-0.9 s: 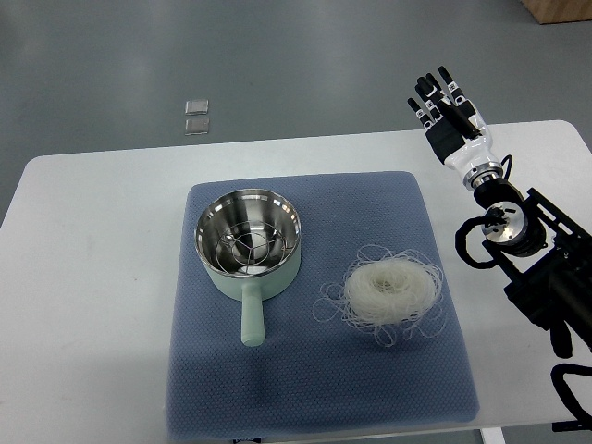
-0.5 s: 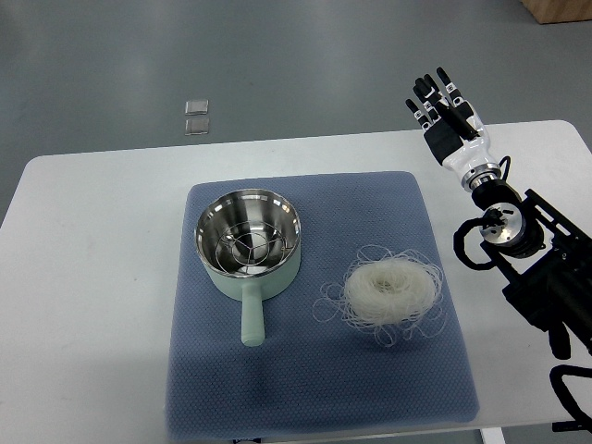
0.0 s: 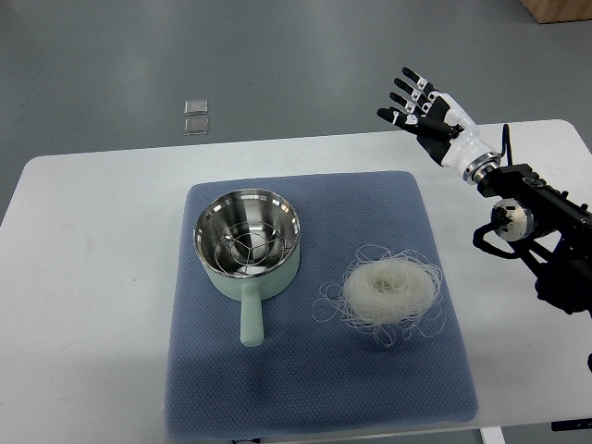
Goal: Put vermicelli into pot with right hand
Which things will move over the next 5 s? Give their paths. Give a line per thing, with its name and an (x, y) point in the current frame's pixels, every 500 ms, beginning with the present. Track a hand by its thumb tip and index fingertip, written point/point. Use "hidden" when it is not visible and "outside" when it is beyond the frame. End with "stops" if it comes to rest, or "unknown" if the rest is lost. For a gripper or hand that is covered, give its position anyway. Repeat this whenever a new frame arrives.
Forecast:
white vermicelli bundle: (390, 290) (390, 290) (390, 290) (390, 290) (389, 290) (388, 290) (390, 289) (380, 215) (368, 122) (266, 110) (238, 186)
right robot hand: (379, 113)/(404, 70) (408, 195)/(352, 142) (404, 224)/(342, 174) (404, 261)/(339, 212) (412, 293)/(353, 244) (416, 309)/(367, 261) (414, 305)/(379, 262) (403, 228)/(371, 179) (391, 132)/(358, 73) (289, 116)/(254, 60) (254, 189)/(227, 149)

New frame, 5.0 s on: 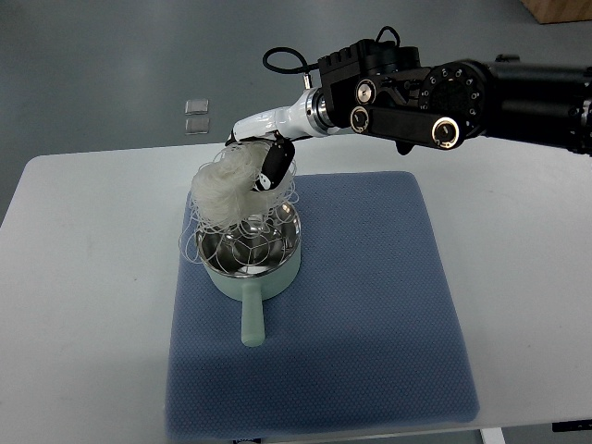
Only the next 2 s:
white vermicelli bundle: (238, 186) (251, 226) (253, 228) (255, 231) (256, 232)
right robot hand: (254, 189)/(227, 149) (265, 230)/(231, 177) (305, 157)/(290, 110) (346, 84)/(348, 44) (371, 41)/(383, 4)

